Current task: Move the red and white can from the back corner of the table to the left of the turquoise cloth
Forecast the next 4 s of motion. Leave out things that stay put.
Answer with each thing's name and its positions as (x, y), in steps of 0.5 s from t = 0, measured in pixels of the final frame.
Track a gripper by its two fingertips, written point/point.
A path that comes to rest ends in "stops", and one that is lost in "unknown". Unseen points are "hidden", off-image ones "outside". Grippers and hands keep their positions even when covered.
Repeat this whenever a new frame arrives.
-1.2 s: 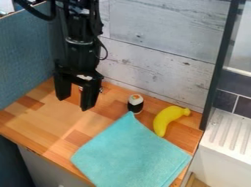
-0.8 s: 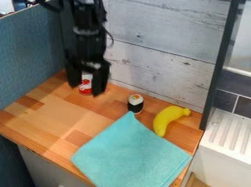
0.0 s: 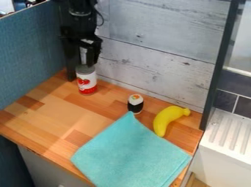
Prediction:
red and white can: (87, 80) (87, 80) (87, 80) (87, 80) (88, 80) (81, 86) (69, 97) (59, 111) (55, 117)
black robot gripper: (72, 59)/(91, 66) (73, 59)/(92, 67) (74, 61)/(94, 68) (75, 63)/(95, 69) (77, 65)/(97, 71) (70, 74)/(90, 79) (56, 88)/(78, 91) (44, 102)/(69, 105) (37, 95)/(63, 100)

